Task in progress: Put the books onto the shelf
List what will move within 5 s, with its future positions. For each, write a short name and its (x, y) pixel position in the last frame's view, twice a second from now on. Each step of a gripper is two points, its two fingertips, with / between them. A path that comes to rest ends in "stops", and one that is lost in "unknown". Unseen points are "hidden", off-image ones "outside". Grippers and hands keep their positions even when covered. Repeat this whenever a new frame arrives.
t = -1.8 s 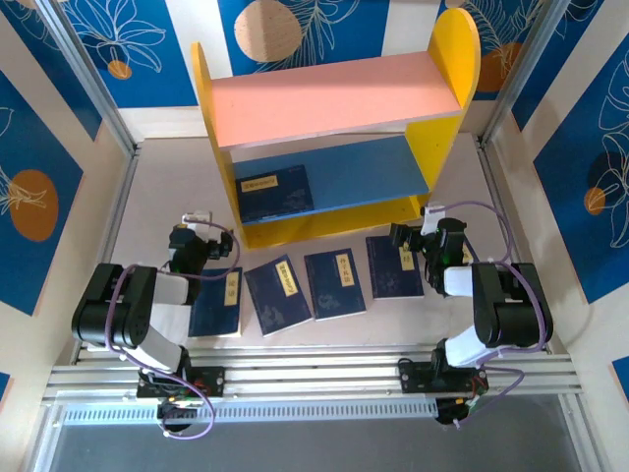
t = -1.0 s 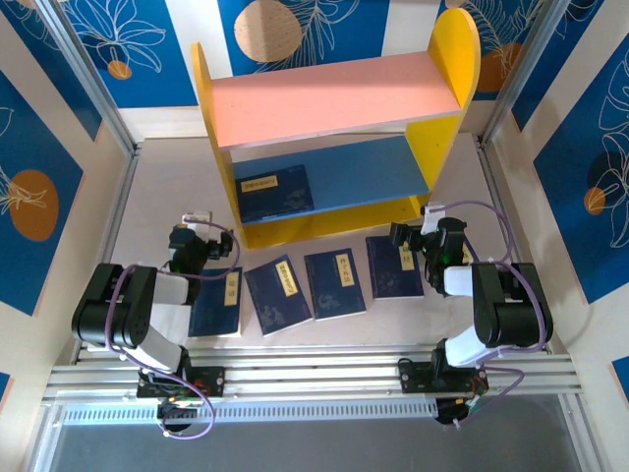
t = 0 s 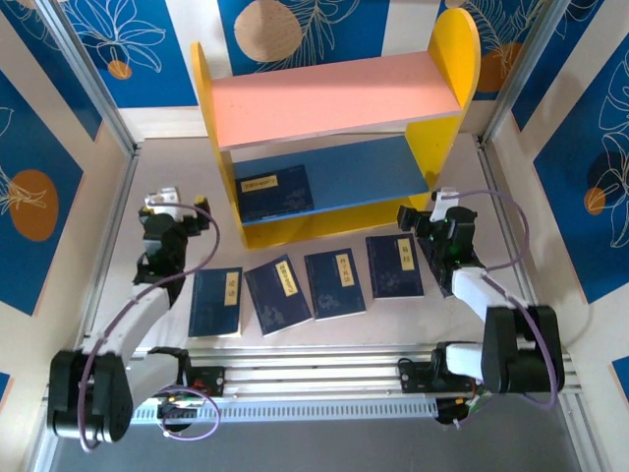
robot's left gripper: (158, 204)/(196, 198) (144, 193)/(183, 180) (200, 269)/(234, 259) (232, 297)/(264, 291) (242, 308)/(273, 301) (246, 310)/(277, 303) (252, 307)/(282, 300) (253, 307)/(284, 300) (255, 306)/(286, 300) (261, 293)/(291, 289) (263, 292)/(284, 289)
robot's right gripper: (405, 206)/(439, 206) (359, 217)/(393, 211) (315, 270)/(339, 263) (293, 280)/(312, 274) (289, 290)/(306, 285) (286, 289)/(301, 284) (288, 289)/(301, 285) (294, 286)/(301, 284) stops

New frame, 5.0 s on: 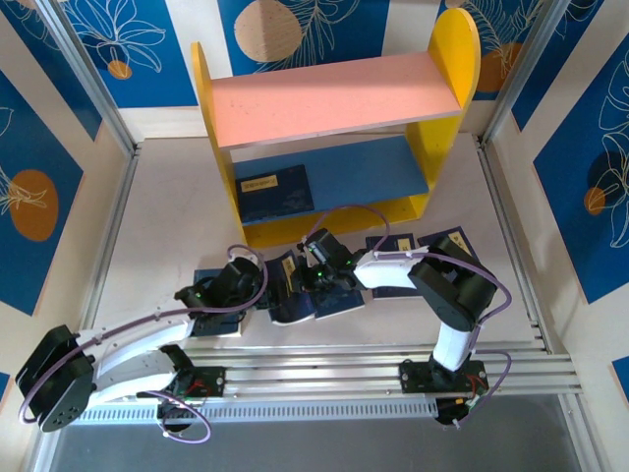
dark blue book: (285, 289) (281, 291) (277, 292) (279, 292) (280, 292) (283, 292) (287, 290) (287, 289) (280, 288) (278, 265) (275, 221)
robot's left gripper: (263, 292)/(284, 289) (256, 297)/(284, 294) (248, 298)/(281, 293) (251, 300)/(284, 296) (255, 299)/(287, 294) (260, 297)/(290, 291) (272, 286)/(296, 281) (270, 290)/(285, 287) (271, 291)/(273, 290) (267, 265)/(269, 265) (267, 226)/(269, 226)
robot's right gripper: (292, 285)/(297, 284) (291, 285)/(295, 284) (293, 285)/(296, 285) (295, 284)/(298, 284) (295, 285)/(298, 285) (295, 285)/(299, 285) (296, 285)/(300, 285) (293, 284)/(300, 285) (297, 282)/(309, 283) (310, 258)/(327, 258) (326, 254)/(341, 260)

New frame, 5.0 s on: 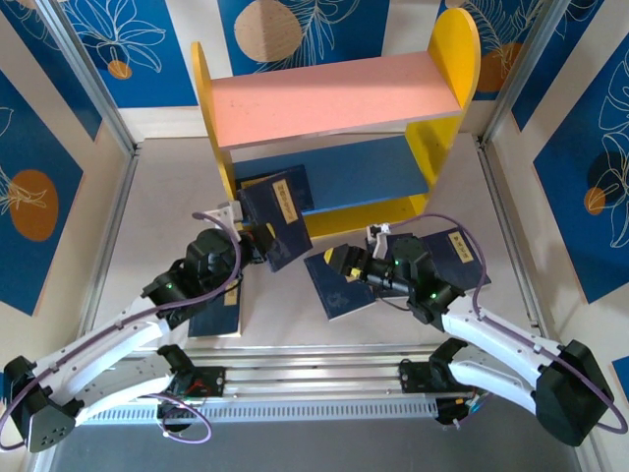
dark blue book: (275, 221) (285, 200) (291, 199) (293, 198) (303, 196) (313, 195) (322, 181) (312, 180) (297, 182) (285, 185) (279, 189)
robot's left gripper: (267, 227)/(269, 226) (279, 209)/(281, 208) (286, 208)/(287, 207) (287, 208)/(289, 207) (284, 208)/(285, 207) (271, 221)/(283, 215) (249, 246)/(266, 244) (228, 237)/(252, 237) (221, 236)/(248, 236) stops
robot's right gripper: (327, 254)/(341, 260) (312, 244)/(324, 252) (306, 227)/(315, 236) (307, 225)/(312, 231) (312, 224)/(312, 225) (335, 217)/(336, 218) (359, 194)/(359, 195) (340, 193)/(341, 193) (324, 184)/(324, 184) (314, 185)/(314, 185) (305, 189)/(305, 188)

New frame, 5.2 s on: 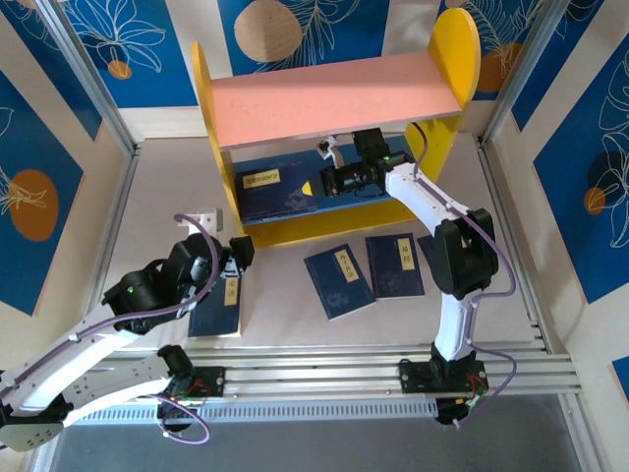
robot's right gripper: (305, 190)/(305, 190) (299, 187)/(302, 187) (295, 191)/(305, 190) (298, 185)/(313, 182) (305, 196)/(320, 193) (301, 202)/(316, 199) stops

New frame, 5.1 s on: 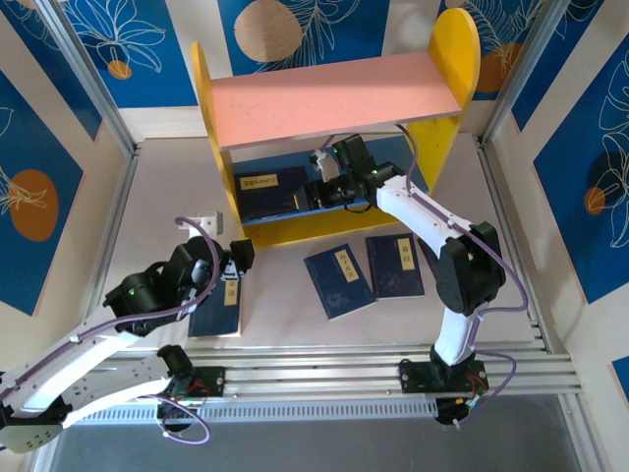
dark blue book: (339, 281) (339, 281) (339, 281) (339, 281) (339, 281) (339, 281) (339, 281) (339, 281) (327, 285) (308, 290) (303, 291)
robot's left gripper: (218, 241)/(246, 241) (218, 241)/(246, 241) (218, 241)/(246, 241) (217, 241)/(246, 241) (217, 241)/(246, 241) (218, 246)/(248, 247) (243, 278)/(268, 277) (269, 290)/(292, 287) (276, 295)/(298, 292) (278, 298)/(299, 295) (276, 301)/(298, 298)
robot's right gripper: (297, 203)/(312, 199) (296, 201)/(312, 197) (296, 202)/(312, 198) (296, 202)/(312, 198) (295, 200)/(311, 197) (300, 198)/(316, 194) (334, 242)/(351, 238) (347, 269)/(365, 268) (344, 276)/(361, 274) (317, 284)/(333, 281) (313, 287)/(328, 285)

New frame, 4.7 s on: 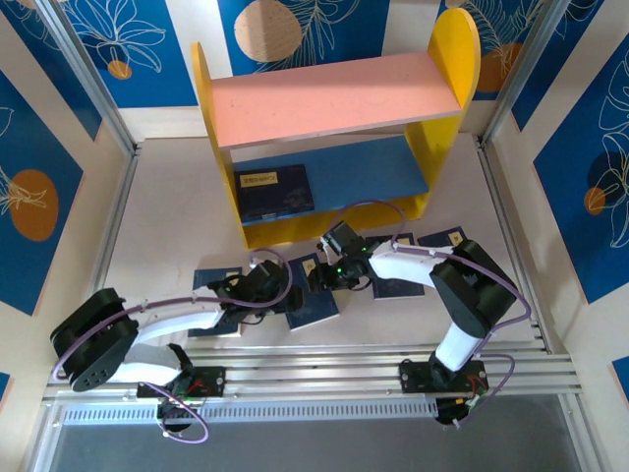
dark blue book: (305, 291) (302, 291) (299, 291) (293, 290) (288, 291) (279, 286) (272, 285) (263, 290) (264, 289) (273, 278) (289, 249)
robot's left gripper: (276, 300)/(298, 297) (276, 301)/(298, 298) (276, 301)/(298, 298) (271, 293)/(292, 290) (265, 301)/(286, 297) (262, 292)/(281, 288) (268, 282)/(285, 277) (255, 289)/(266, 286) (256, 288)/(259, 288) (264, 279)/(267, 278) (282, 246)/(285, 245)
robot's right gripper: (313, 287)/(329, 284) (316, 288)/(328, 286) (316, 287)/(322, 286) (310, 286)/(314, 285) (304, 285)/(306, 284) (299, 284)/(301, 284) (281, 298)/(283, 297) (280, 299)/(286, 298) (288, 298)/(297, 297) (320, 286)/(332, 287) (340, 256)/(353, 259)

